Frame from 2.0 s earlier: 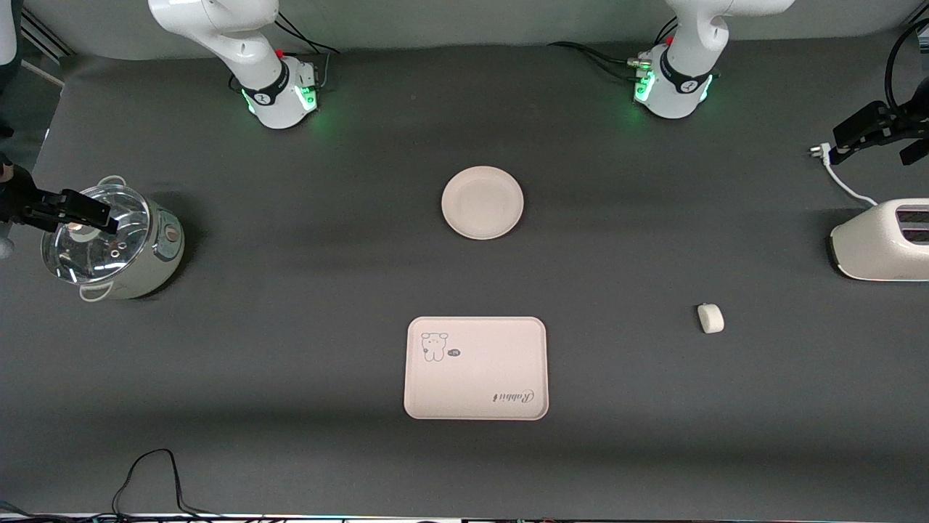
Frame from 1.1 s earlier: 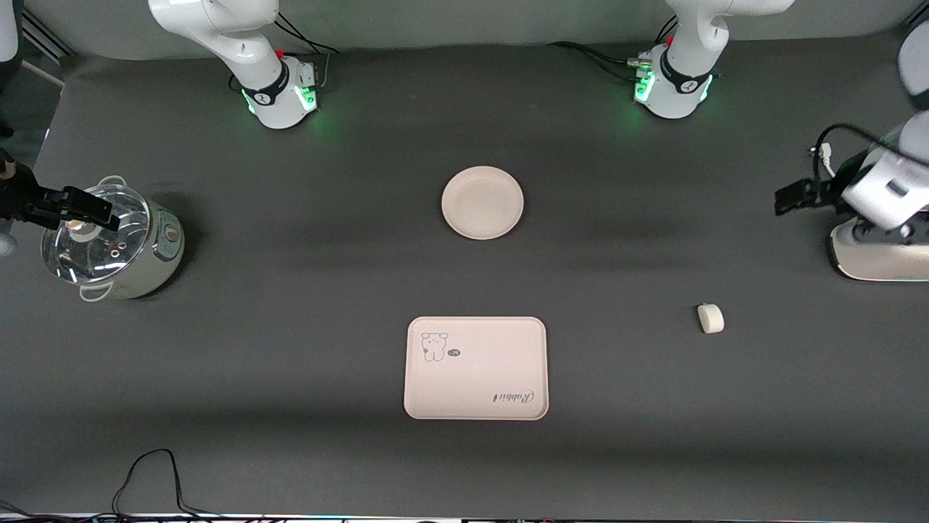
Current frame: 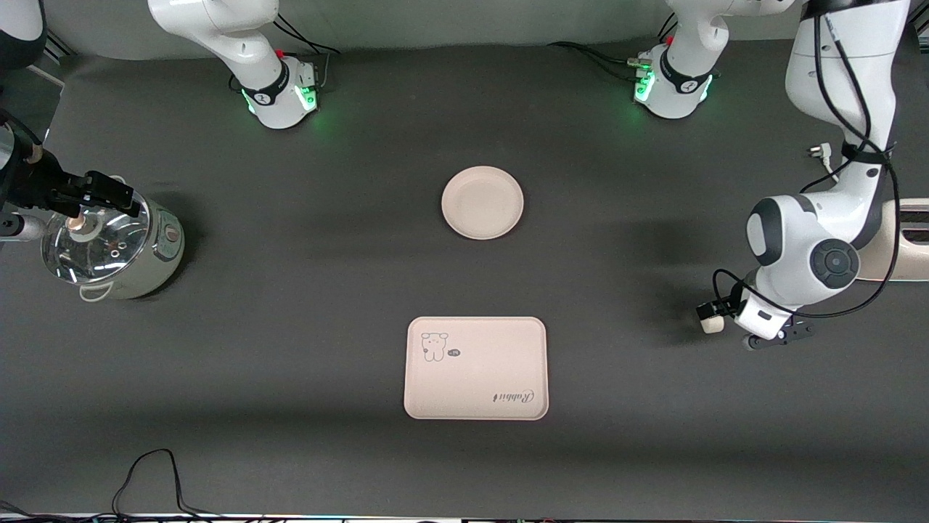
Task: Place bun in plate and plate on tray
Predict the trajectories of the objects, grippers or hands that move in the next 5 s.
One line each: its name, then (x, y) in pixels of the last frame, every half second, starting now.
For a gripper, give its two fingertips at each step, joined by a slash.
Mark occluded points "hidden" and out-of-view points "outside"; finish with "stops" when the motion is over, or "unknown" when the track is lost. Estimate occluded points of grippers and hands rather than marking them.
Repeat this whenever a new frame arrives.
small white bun: (710, 318) (710, 318) (711, 312) (708, 289) hidden hidden hidden hidden hidden hidden hidden
robot's left gripper: (704, 315)/(741, 306) (697, 322)/(728, 314) (709, 317)/(715, 316) (684, 260)/(688, 260) (565, 177)/(569, 177) (500, 184)/(503, 184) (484, 194)/(487, 194) (478, 203)/(493, 202) (475, 206)/(510, 204) stops

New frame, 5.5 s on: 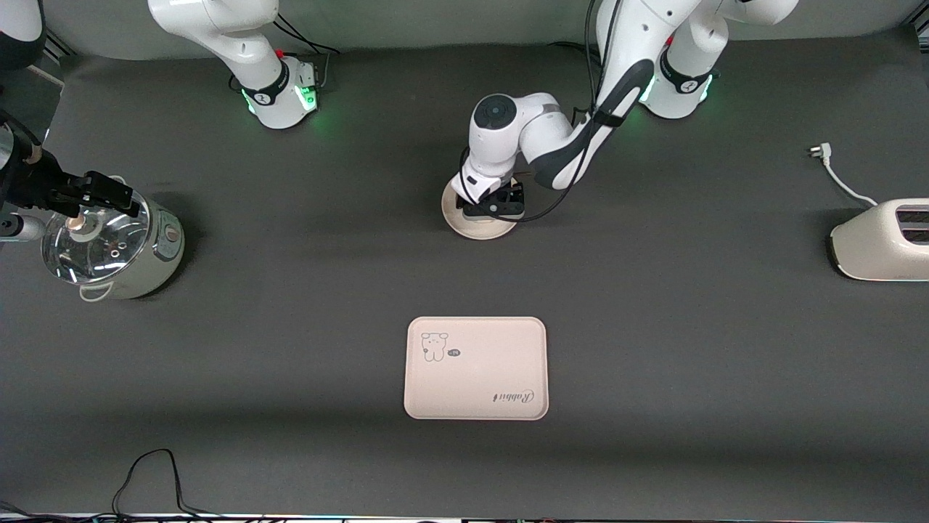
robot's left gripper: (469, 212)/(506, 210) (500, 228)/(543, 226) (679, 219)/(735, 222) (792, 191)/(853, 193) (796, 183)/(856, 184) (799, 183)/(860, 182) (817, 156)/(882, 153) (844, 152)/(906, 152) (842, 152)/(904, 151) (835, 154)/(897, 154) (831, 159)/(892, 159)
robot's right gripper: (80, 212)/(135, 212) (82, 207)/(137, 206) (183, 184)/(238, 184) (358, 127)/(411, 127) (417, 114)/(467, 109) (423, 169)/(465, 165) (419, 200)/(456, 196) (418, 217)/(453, 212) (422, 214)/(456, 210) (430, 207)/(464, 201) (433, 211)/(452, 208)

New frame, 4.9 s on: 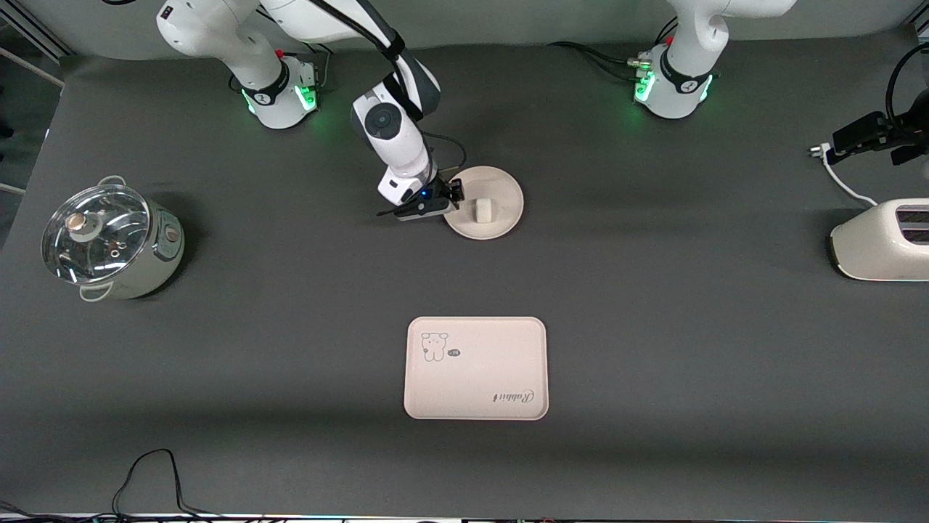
small white bun: (483, 211) (483, 211) (483, 211) (484, 208) (486, 239) (494, 307) (484, 341) (476, 370) stops
round white plate: (482, 202) (483, 202) (483, 202) (483, 198) (486, 230) (493, 296) (483, 331) (476, 359) stops
robot's left gripper: (831, 159)/(892, 159) (829, 160)/(890, 160) (822, 166)/(882, 166) (820, 169)/(880, 169) (821, 169)/(881, 169) (818, 169)/(878, 169) (812, 171)/(872, 173) (805, 178)/(866, 182) (810, 186)/(874, 190) stops
robot's right gripper: (431, 211)/(456, 207) (441, 211)/(447, 210) (445, 208)/(446, 208) (442, 197)/(444, 197) (433, 240)/(435, 240) (452, 323)/(454, 323) (433, 357)/(434, 357) (432, 362)/(435, 362) (421, 361)/(452, 358) (336, 304)/(380, 298) (155, 210)/(211, 210)

